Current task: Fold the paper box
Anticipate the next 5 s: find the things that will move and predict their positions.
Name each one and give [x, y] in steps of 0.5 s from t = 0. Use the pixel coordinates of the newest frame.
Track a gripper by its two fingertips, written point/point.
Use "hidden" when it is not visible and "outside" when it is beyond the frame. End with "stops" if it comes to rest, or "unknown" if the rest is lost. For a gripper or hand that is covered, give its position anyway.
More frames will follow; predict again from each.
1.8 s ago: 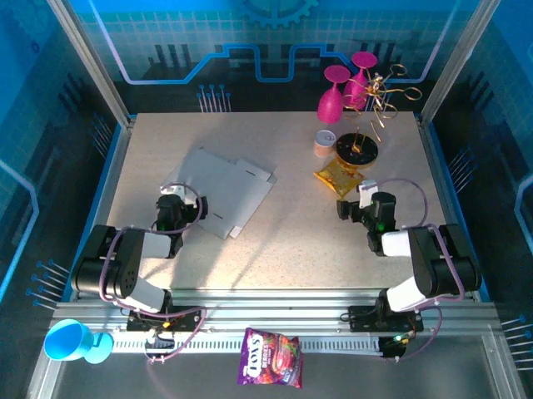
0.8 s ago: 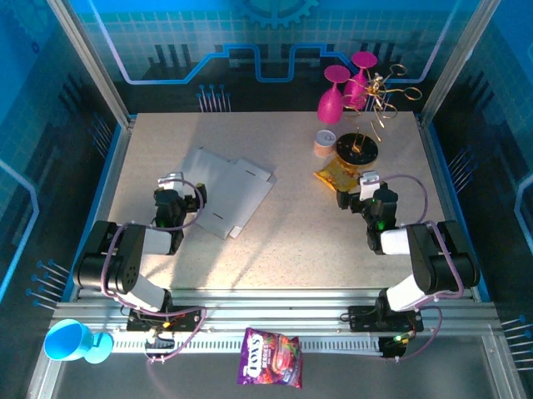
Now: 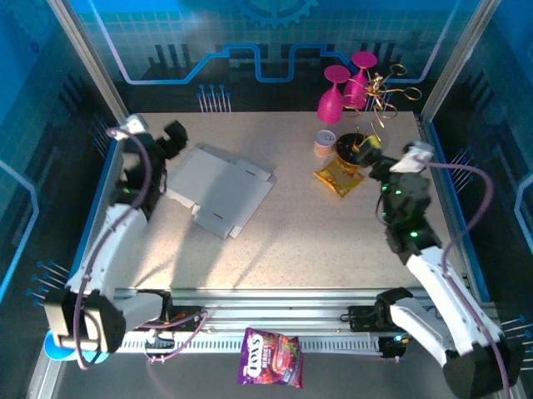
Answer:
white paper box: [220, 191] [225, 196] [236, 208] [242, 214] [242, 214] [242, 214] [242, 214] [241, 214] stops
robot's left gripper: [150, 143]/[175, 127] [218, 200]/[227, 195] [239, 217]/[254, 216] [226, 228]/[240, 221] [201, 235]/[213, 226] [208, 240]/[219, 231] [213, 239]/[223, 230] [214, 239]/[223, 229] [209, 248]/[220, 237] [214, 243]/[223, 232] [207, 232]/[219, 222]
robot's right gripper: [372, 139]/[403, 150] [318, 196]/[334, 202] [306, 203]/[322, 210] [296, 199]/[310, 207] [296, 207]/[307, 217] [273, 215]/[282, 223] [267, 217]/[275, 224] [269, 215]/[276, 222] stops

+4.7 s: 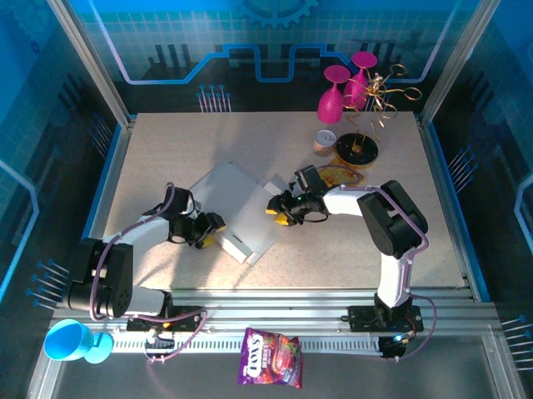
white paper box: [241, 211] [241, 210] [241, 208] [242, 207] [244, 206] [248, 205] [251, 204] [253, 204] [255, 202] [257, 199] [257, 195]
robot's left gripper: [214, 238]/[224, 228] [208, 231]/[220, 222] [215, 230]/[226, 222] [215, 232]/[226, 224] [212, 236]/[224, 229] [222, 232]/[232, 225] [225, 236]/[234, 230] [229, 237]/[236, 232] [233, 233]/[238, 230] [235, 226]/[237, 225] [233, 225]/[242, 217]
robot's right gripper: [268, 212]/[275, 219] [268, 212]/[276, 219] [269, 211]/[276, 219] [268, 210]/[276, 217] [273, 209]/[282, 215] [292, 210]/[302, 218] [283, 214]/[292, 221] [288, 220]/[297, 229] [285, 220]/[294, 228] [285, 220]/[294, 228] [283, 212]/[292, 220]

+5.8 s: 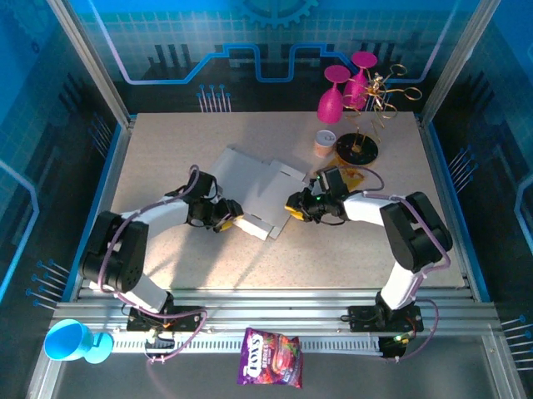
white paper box: [254, 192] [255, 191] [259, 183] [267, 170] [279, 158] [290, 182] [288, 205] [288, 208] [287, 208] stops
robot's left gripper: [232, 224]/[242, 216] [233, 223]/[242, 216] [234, 221]/[243, 215] [225, 207]/[240, 197] [219, 172]/[238, 169] [196, 154]/[213, 144] [224, 175]/[231, 165] [241, 174]/[247, 164] [249, 175]/[255, 164] [248, 181]/[254, 169] [248, 180]/[254, 167]
robot's right gripper: [286, 207]/[291, 212] [288, 206]/[296, 213] [282, 198]/[288, 204] [288, 188]/[288, 188] [287, 155]/[287, 155] [292, 161]/[292, 162] [275, 167]/[276, 167] stops

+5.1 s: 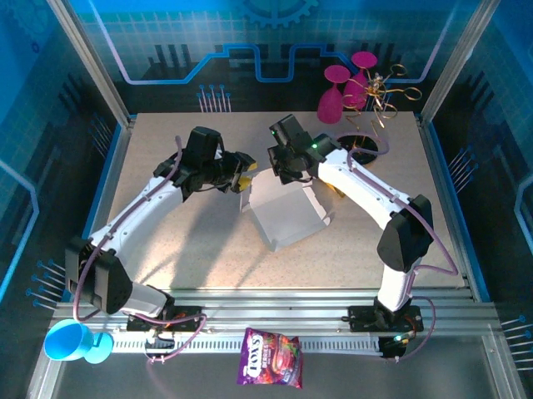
white paper box: [285, 204] [286, 204] [281, 205] [275, 206] [268, 206] [266, 203] [266, 197] [265, 197] [267, 201] stops
robot's left gripper: [250, 180]/[255, 168] [254, 178]/[258, 169] [254, 172]/[254, 172] [235, 174]/[235, 174] [230, 179]/[230, 179] [220, 183]/[227, 168] [199, 204]/[200, 200] [214, 204]/[214, 203] [205, 200]/[208, 193] [206, 199]/[213, 193] [208, 203]/[221, 201]
robot's right gripper: [275, 167]/[275, 167] [276, 168]/[276, 169] [276, 168]/[276, 169] [278, 171]/[282, 187] [264, 161]/[265, 168] [263, 167]/[263, 167] [273, 155]/[273, 156] [271, 158]/[271, 159] [267, 166]/[267, 166] [263, 171]/[263, 171] [260, 170]/[260, 171]

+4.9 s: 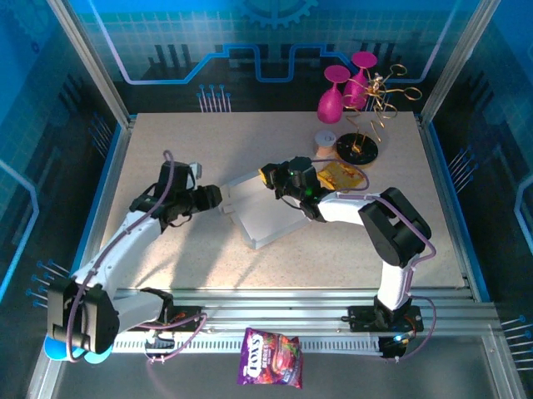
white paper box: [266, 205] [266, 205] [266, 205] [266, 206] [266, 206] [267, 206] [269, 205] [270, 205] [273, 206] [278, 209] [280, 214]
robot's left gripper: [206, 199]/[219, 196] [211, 207]/[220, 206] [225, 206]/[231, 204] [198, 203]/[208, 198] [207, 215]/[211, 214] [217, 213]/[225, 213] [223, 210]/[231, 211] [227, 208]/[236, 210] [231, 203]/[238, 205] [236, 206]/[245, 208] [232, 208]/[245, 209]

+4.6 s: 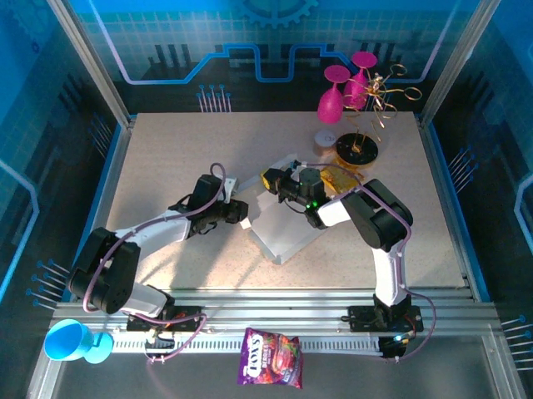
white paper box: [280, 209] [280, 215] [277, 212] [276, 198] [274, 199] [275, 197] [276, 196] [277, 195] [278, 195] [280, 193] [281, 191]
robot's left gripper: [236, 207]/[246, 209] [229, 206]/[243, 207] [216, 214]/[223, 212] [217, 213]/[224, 211] [222, 213]/[228, 212] [229, 204]/[235, 204] [232, 204]/[239, 205] [235, 201]/[244, 203] [238, 195]/[245, 196] [240, 193]/[249, 194] [243, 192]/[246, 192]
robot's right gripper: [260, 174]/[260, 175] [264, 178]/[264, 178] [264, 175]/[264, 175] [266, 170]/[266, 170] [266, 174]/[266, 175] [264, 169]/[264, 169] [263, 168]/[263, 169] [263, 166]/[263, 166] [265, 164]/[265, 165] [267, 163]/[267, 163] [269, 161]/[269, 161]

